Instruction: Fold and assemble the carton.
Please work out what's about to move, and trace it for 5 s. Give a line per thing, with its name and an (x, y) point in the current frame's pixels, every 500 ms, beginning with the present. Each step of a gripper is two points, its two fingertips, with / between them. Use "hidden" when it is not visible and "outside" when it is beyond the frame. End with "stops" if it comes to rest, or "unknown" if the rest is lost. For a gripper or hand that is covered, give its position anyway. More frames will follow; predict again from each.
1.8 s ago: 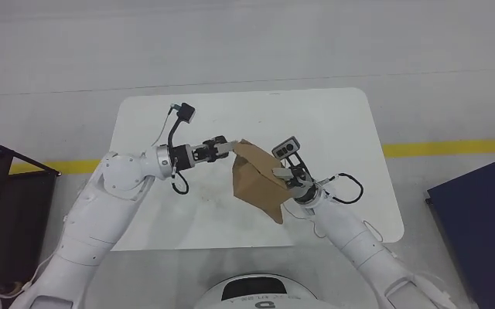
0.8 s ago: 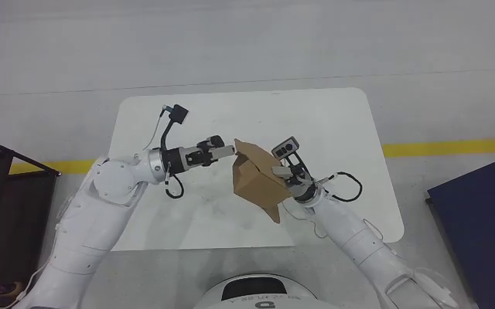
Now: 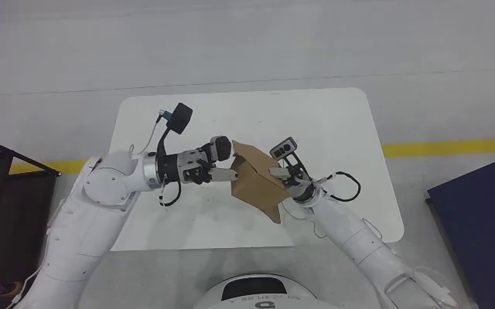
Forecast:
left gripper: (237, 175)/(229, 147) (244, 178)/(237, 144) (241, 188)/(240, 158) (252, 192)/(241, 161) (227, 180)/(226, 150) (201, 167)/(210, 139) (224, 196)/(235, 161) (233, 203)/(241, 166) (231, 195)/(235, 158) (212, 180)/(219, 145) (235, 180)/(240, 150)

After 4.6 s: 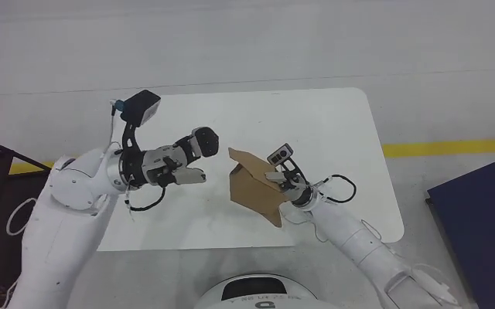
left gripper: (206, 176)/(215, 141) (242, 181)/(247, 152) (239, 188)/(243, 160) (237, 193)/(241, 166) (234, 186)/(237, 162) (228, 177)/(224, 158) (222, 164)/(217, 152) (234, 167)/(225, 158) (245, 180)/(232, 168) (240, 173)/(227, 163) (225, 163)/(215, 157)

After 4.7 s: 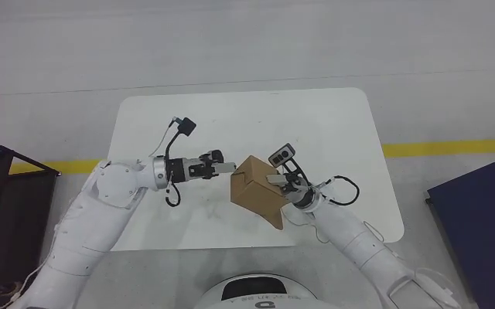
brown cardboard carton: (259, 189) (268, 180) (277, 172) (285, 166) (285, 172) (276, 178) (277, 176) (275, 177) (273, 173) (268, 161) (268, 161)
left gripper: (235, 167)/(223, 158) (219, 160)/(210, 157) (202, 153)/(198, 155) (189, 148)/(188, 154) stops
right gripper: (267, 178)/(267, 185) (266, 175)/(268, 180) (265, 171)/(270, 174) (264, 169)/(271, 172) (259, 172)/(267, 176) (237, 159)/(250, 158) (263, 169)/(275, 172) (276, 178)/(289, 181) (279, 171)/(291, 174) (268, 138)/(275, 145) (282, 151)/(283, 158)

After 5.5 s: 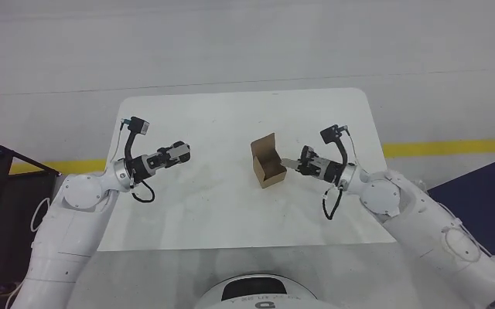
brown cardboard carton: (268, 161) (268, 161) (266, 162) (269, 162) (275, 160) (270, 163) (258, 165) (247, 166) stops
left gripper: (189, 148)/(188, 154) (189, 148)/(188, 154) (189, 148)/(188, 154) (189, 148)/(188, 154) (189, 148)/(188, 154) (191, 153)/(189, 156) (206, 175)/(196, 164) (231, 182)/(213, 168) (233, 177)/(212, 162) (233, 174)/(211, 160) (237, 171)/(216, 159)
right gripper: (282, 161)/(303, 151) (283, 160)/(294, 155) (275, 164)/(284, 161) (275, 165)/(282, 164) (282, 163)/(286, 161) (277, 168)/(282, 165) (266, 172)/(270, 169) (253, 171)/(259, 170) (246, 167)/(262, 169) (246, 171)/(267, 168) (242, 172)/(264, 168)

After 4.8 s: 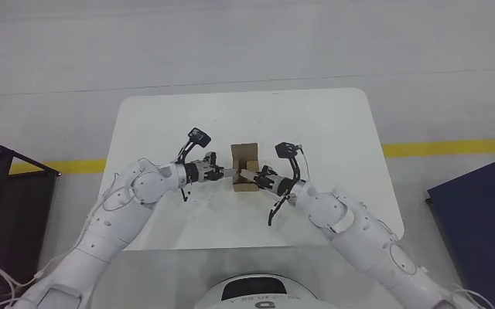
left gripper: (237, 171)/(214, 158) (237, 171)/(219, 160) (238, 171)/(225, 161) (237, 169)/(226, 160) (233, 156)/(213, 149) (229, 143)/(200, 137) (235, 134)/(203, 131) (242, 140)/(213, 134) (243, 157)/(215, 144) (247, 167)/(218, 150) (250, 166)/(222, 149)
right gripper: (241, 172)/(264, 168) (243, 171)/(265, 167) (244, 170)/(266, 166) (246, 170)/(268, 166) (249, 173)/(268, 172) (252, 176)/(268, 177) (247, 182)/(259, 179) (254, 178)/(263, 172) (263, 169)/(273, 166) (273, 162)/(286, 162) (268, 166)/(281, 164)

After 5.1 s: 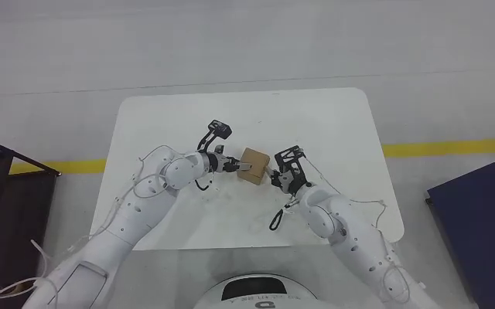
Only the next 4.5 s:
left gripper: (251, 166)/(223, 149) (251, 165)/(227, 149) (250, 161)/(223, 145) (236, 149)/(206, 138) (236, 157)/(206, 145) (234, 160)/(207, 148) (235, 158)/(207, 147) (238, 158)/(209, 146) (243, 161)/(213, 145) (246, 162)/(215, 145)
right gripper: (266, 168)/(278, 165) (265, 167)/(276, 164) (266, 162)/(279, 160) (265, 159)/(277, 153) (252, 161)/(265, 156) (247, 161)/(257, 156) (249, 161)/(256, 155) (255, 159)/(264, 156) (260, 157)/(276, 157) (264, 155)/(283, 158)

